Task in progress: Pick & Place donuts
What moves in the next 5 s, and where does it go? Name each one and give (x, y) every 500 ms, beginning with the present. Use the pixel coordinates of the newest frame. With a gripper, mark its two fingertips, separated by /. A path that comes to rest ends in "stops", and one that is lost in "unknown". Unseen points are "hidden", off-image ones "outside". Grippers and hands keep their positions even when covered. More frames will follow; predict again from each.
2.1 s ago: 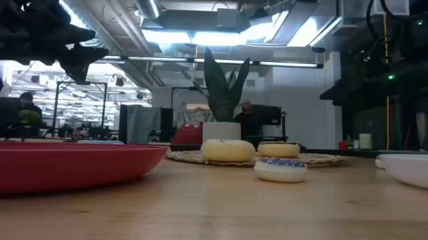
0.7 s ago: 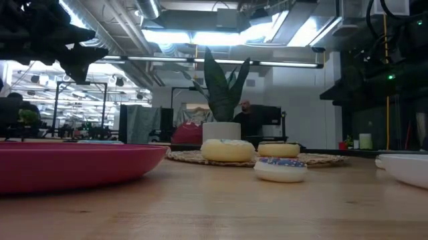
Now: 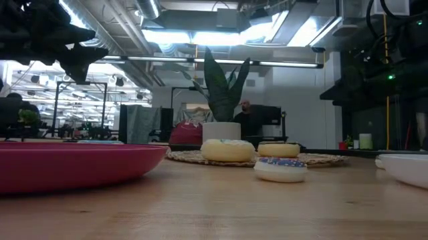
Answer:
robot's right gripper: (319, 97)/(332, 102) (319, 97)/(332, 102) (319, 97)/(332, 102) (319, 97)/(332, 102) (319, 97)/(332, 102) (317, 76)/(328, 84) (312, 40)/(327, 52) (310, 34)/(331, 49) (309, 54)/(337, 71) (311, 69)/(345, 84) (322, 83)/(360, 96)

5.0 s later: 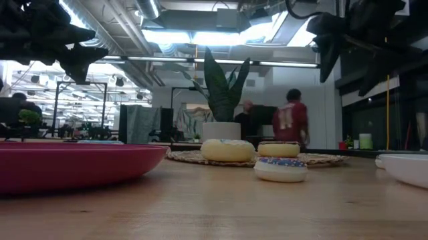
blue sprinkled donut: (396, 162) (396, 162) (396, 162) (396, 162) (396, 162) (396, 162) (396, 162) (395, 162) (394, 162) (392, 157) (382, 138)
robot's right gripper: (322, 83)/(360, 96) (347, 112)/(384, 116) (360, 143)/(387, 135) (369, 163)/(390, 147) (373, 161)/(393, 149) (385, 169)/(402, 156) (379, 167)/(394, 155) (381, 170)/(393, 161) (386, 167)/(390, 163) (387, 166)/(389, 165) (378, 139)/(379, 138)

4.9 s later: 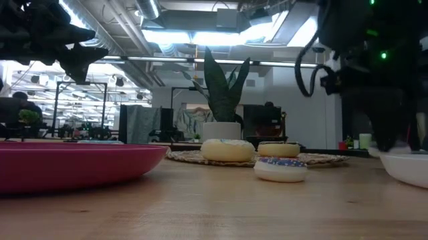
blue sprinkled donut: (389, 149) (355, 94) (334, 61) hidden hidden hidden hidden hidden hidden hidden hidden
robot's right gripper: (382, 149)/(383, 148) (358, 97)/(358, 97) (318, 25)/(317, 26) outside outside outside outside outside outside outside outside

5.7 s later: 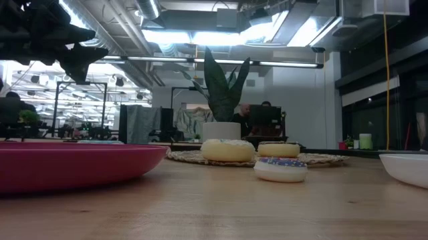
blue sprinkled donut: hidden hidden hidden hidden (208, 37) (233, 77) (305, 110) (382, 117) hidden hidden hidden
robot's right gripper: outside outside outside outside (207, 38)/(207, 38) (226, 76)/(226, 76) (295, 109)/(296, 110) (398, 116)/(399, 116) outside outside outside

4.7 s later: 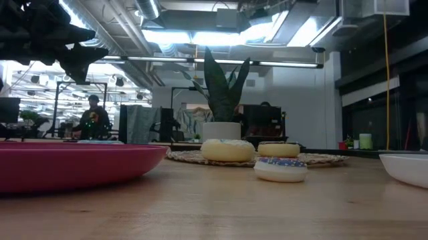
robot's right gripper: outside outside outside outside (397, 95)/(371, 98) (332, 68)/(299, 74) (313, 102)/(278, 101) (318, 144)/(280, 135) (301, 172)/(269, 154) (293, 176)/(272, 162) (283, 170)/(280, 167)

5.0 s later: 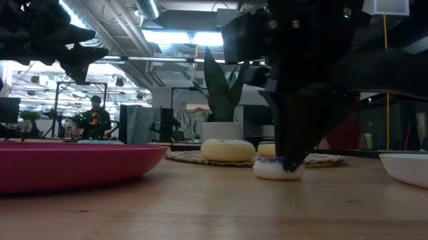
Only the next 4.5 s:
blue sprinkled donut: (278, 168) (256, 115) (234, 59) (213, 12) (222, 29) (306, 46) (391, 63) hidden hidden hidden
robot's right gripper: (283, 170)/(280, 167) (268, 136)/(266, 135) (239, 49)/(237, 50) (222, 9)/(220, 9) (206, 26)/(206, 26) (253, 68)/(254, 68) (377, 66)/(377, 66) outside outside outside

